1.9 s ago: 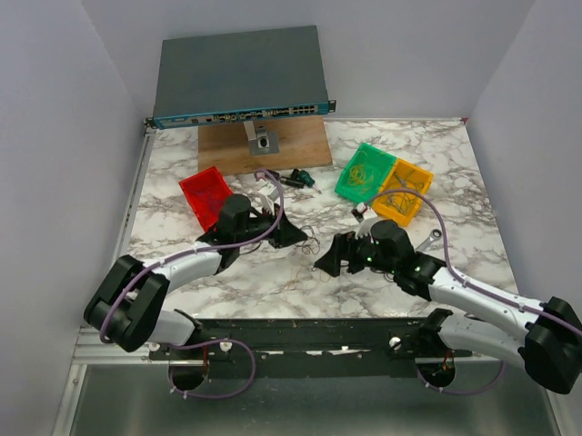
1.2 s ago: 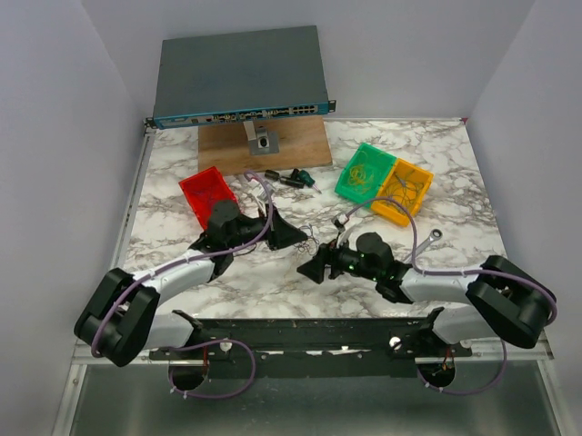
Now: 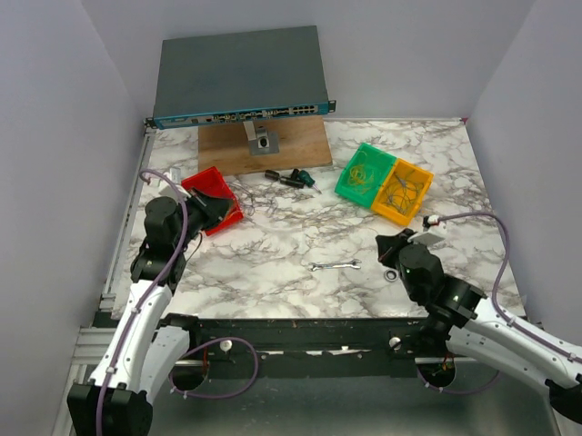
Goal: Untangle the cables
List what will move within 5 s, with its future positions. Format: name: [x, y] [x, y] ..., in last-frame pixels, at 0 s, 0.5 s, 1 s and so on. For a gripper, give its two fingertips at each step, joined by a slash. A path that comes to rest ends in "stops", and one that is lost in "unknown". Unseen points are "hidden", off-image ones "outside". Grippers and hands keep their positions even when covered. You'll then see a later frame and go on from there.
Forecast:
thin purple cable: [250, 200] [230, 201] [214, 203] stops
thin yellow cable: [358, 239] [368, 239] [374, 240] [368, 241] [359, 238] [353, 214] [356, 176] [358, 173] [361, 171] [361, 175] [362, 176]
robot's left gripper: [231, 199]/[231, 199] [199, 206]/[199, 206] [200, 199]/[200, 199] [204, 191]/[204, 191] [208, 189]/[208, 189] [202, 194]/[209, 188] [200, 197]/[223, 180] [233, 216]/[257, 212] [236, 221]/[261, 223] stops
robot's right gripper: [380, 236]/[380, 236] [414, 231]/[414, 231] [393, 228]/[393, 228] [378, 228]/[378, 228] [366, 228]/[366, 228] [349, 202]/[349, 202] [364, 164]/[364, 164] [374, 150]/[374, 150] [384, 141]/[384, 141] [365, 152]/[365, 152] [372, 161]/[373, 161]

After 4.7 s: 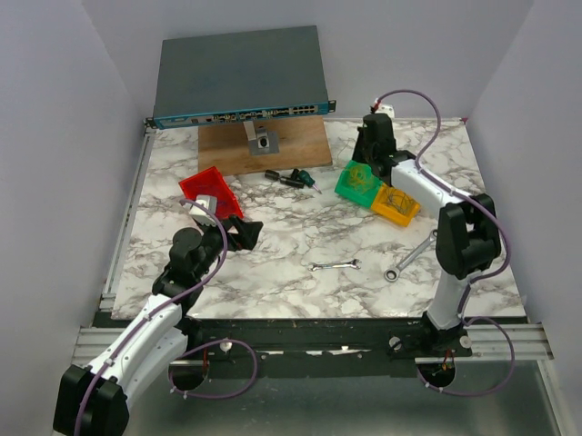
thin yellow cable: [361, 176] [362, 175] [366, 179] [368, 179] [368, 179] [371, 182] stops
yellow plastic bin: [402, 192] [402, 193] [407, 197] [408, 197] [408, 197] [411, 198] stops
robot's right gripper: [359, 151]/[359, 151] [374, 165]/[374, 165] [372, 170]/[379, 172] [377, 146]/[396, 154] [351, 147]/[377, 154] [359, 164]/[365, 165] [372, 162]/[372, 162] [370, 175]/[370, 175] [370, 173]/[374, 174] [376, 151]/[397, 159] [374, 213]/[395, 224]

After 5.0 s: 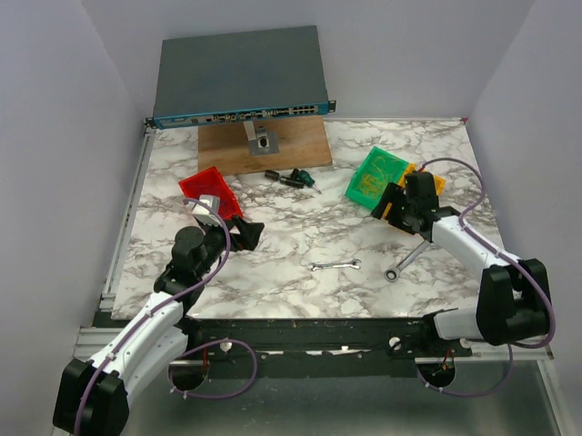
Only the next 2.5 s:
yellow plastic bin: [414, 198] [418, 177] stops
robot's left gripper: [238, 220]/[263, 223] [238, 219]/[263, 223] [237, 219]/[262, 223] [210, 217]/[240, 222] [177, 203]/[207, 201] [178, 193]/[209, 192]
robot's right gripper: [374, 213]/[395, 223] [375, 193]/[396, 205] [375, 200]/[398, 209] [387, 209]/[414, 210] [391, 205]/[419, 208] [393, 201]/[422, 205]

